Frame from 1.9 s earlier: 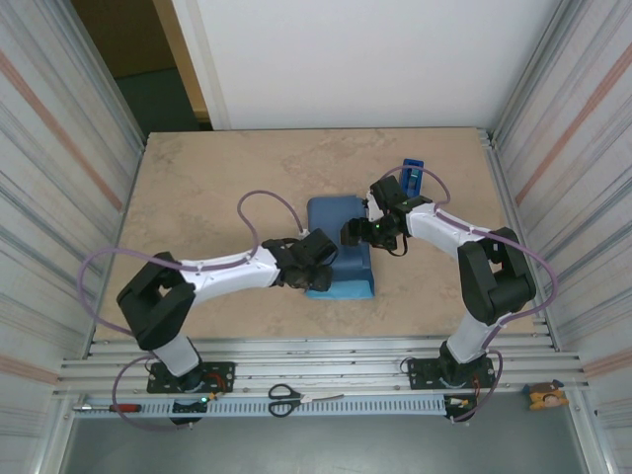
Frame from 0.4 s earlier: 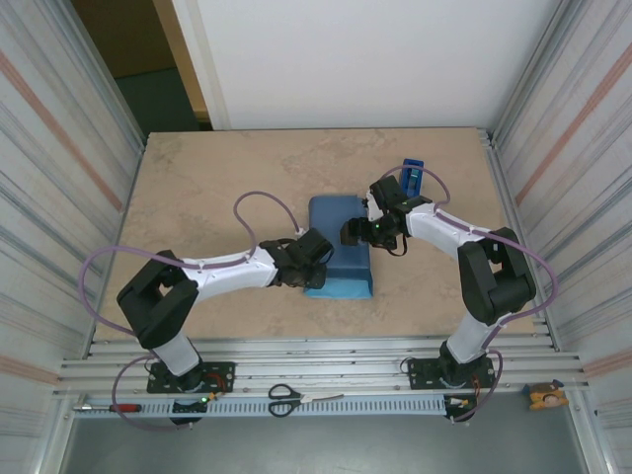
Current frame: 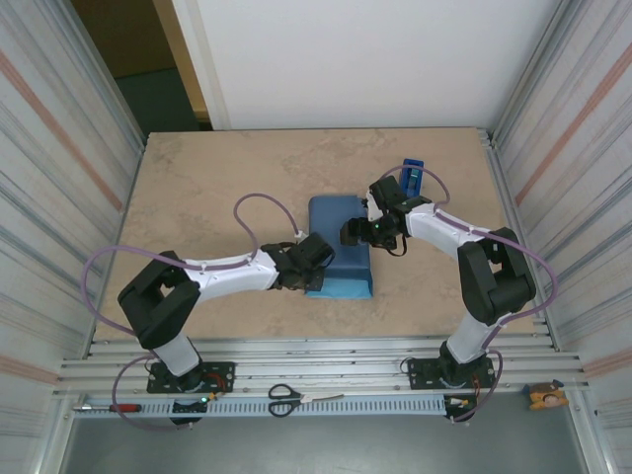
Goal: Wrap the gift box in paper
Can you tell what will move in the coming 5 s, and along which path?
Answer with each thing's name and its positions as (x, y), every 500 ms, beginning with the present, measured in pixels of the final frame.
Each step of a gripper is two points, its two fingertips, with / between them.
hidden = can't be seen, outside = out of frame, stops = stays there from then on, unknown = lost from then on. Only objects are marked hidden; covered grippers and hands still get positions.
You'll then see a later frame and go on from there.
robot's left gripper: (305, 275)/(316, 277) (305, 279)/(315, 281) (308, 280)/(315, 281) (311, 281)/(311, 281) (310, 284)/(312, 284) (307, 288)/(311, 289) (309, 290)/(310, 290) (298, 283)/(318, 288) (293, 258)/(318, 259) (297, 249)/(323, 247) (306, 249)/(331, 245)
robot's right gripper: (345, 242)/(371, 244) (345, 242)/(371, 244) (345, 242)/(371, 244) (345, 242)/(371, 244) (345, 242)/(371, 244) (345, 242)/(371, 244) (345, 242)/(371, 244) (344, 241)/(371, 243) (343, 235)/(371, 237) (380, 249)/(395, 255) (380, 282)/(383, 284)

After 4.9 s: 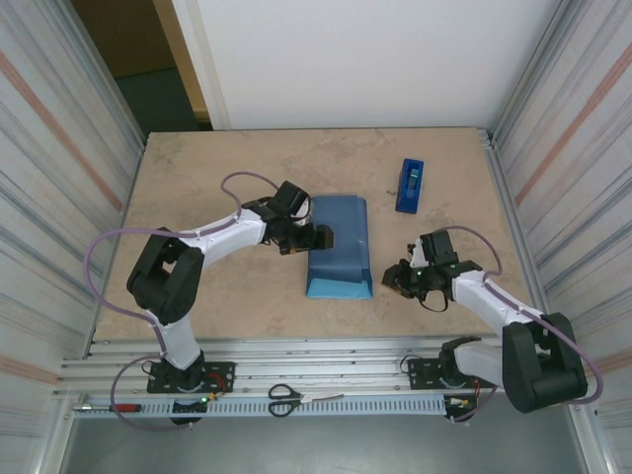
robot's left gripper: (304, 248)/(330, 245) (310, 252)/(333, 247) (314, 255)/(337, 246) (312, 233)/(334, 247) (335, 244)/(343, 269) (335, 246)/(341, 267) (335, 246)/(341, 267) (339, 243)/(345, 263) stops
robot's right gripper: (382, 281)/(387, 284) (376, 282)/(376, 283) (381, 283)/(383, 284) (381, 284)/(382, 285) (378, 283)/(379, 284) (376, 282)/(377, 284) (371, 278)/(372, 278) (370, 269)/(370, 270) stops

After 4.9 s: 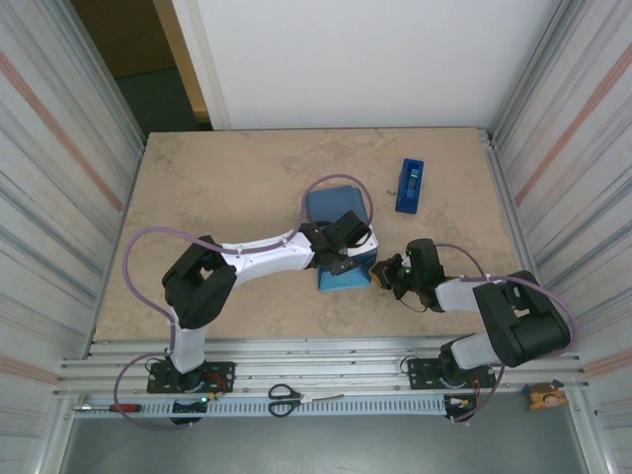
robot's right gripper: (370, 270)/(370, 270) (365, 265)/(366, 266) (360, 263)/(361, 263) (364, 263)/(364, 263) (371, 264)/(371, 265) (362, 263)/(362, 264) (361, 262)/(361, 262) (358, 275)/(359, 275) (371, 270)/(371, 271) (363, 270)/(363, 271) (355, 283)/(355, 284)

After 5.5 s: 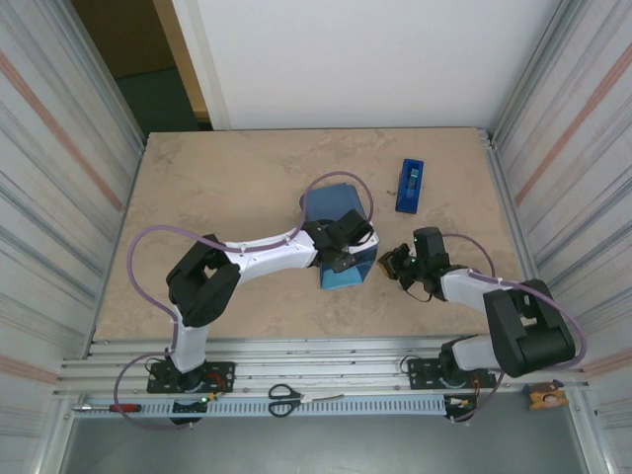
robot's left gripper: (338, 240)/(347, 259) (339, 240)/(347, 258) (339, 240)/(347, 257) (339, 239)/(347, 257) (340, 239)/(352, 263) (306, 217)/(332, 234) (276, 249)/(301, 250) (273, 260)/(284, 257) (280, 264)/(287, 261) (290, 274)/(291, 274) (300, 275)/(300, 275)
robot's right gripper: (379, 261)/(379, 261) (373, 252)/(374, 252) (368, 262)/(368, 262) (357, 277)/(357, 277) (393, 250)/(395, 253) (373, 217)/(383, 229) (349, 233)/(361, 244) (351, 225)/(360, 228) (330, 235)/(331, 235) stops

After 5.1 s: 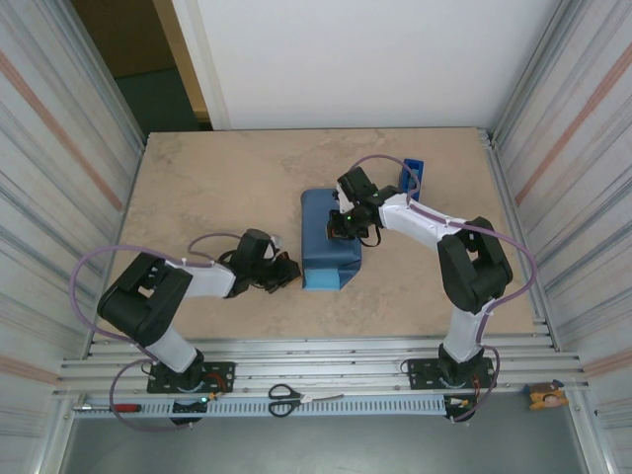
robot's left gripper: (302, 274)/(303, 273) (307, 272)/(308, 272) (313, 273)/(313, 272) (316, 274)/(316, 273) (313, 273)/(313, 273) (326, 272)/(327, 270) (335, 259)/(336, 258) (303, 275)/(303, 275) (312, 269)/(312, 268) stops

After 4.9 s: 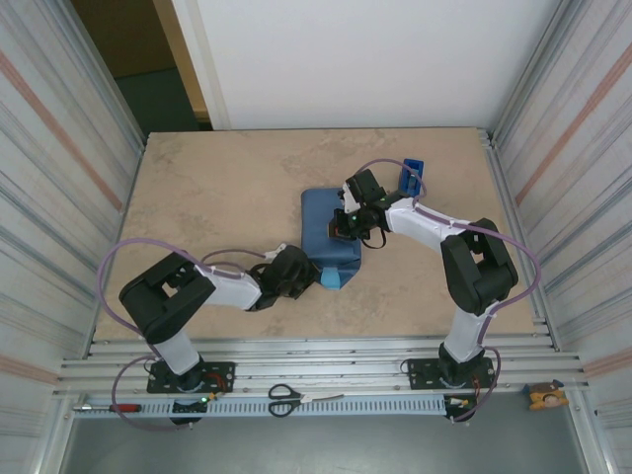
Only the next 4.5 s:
robot's left gripper: (315, 271)/(316, 270) (319, 273)/(320, 272) (321, 275)/(321, 274) (321, 280)/(321, 280) (324, 284)/(325, 284) (319, 276)/(320, 275) (305, 273)/(305, 273) (308, 269)/(309, 268) stops

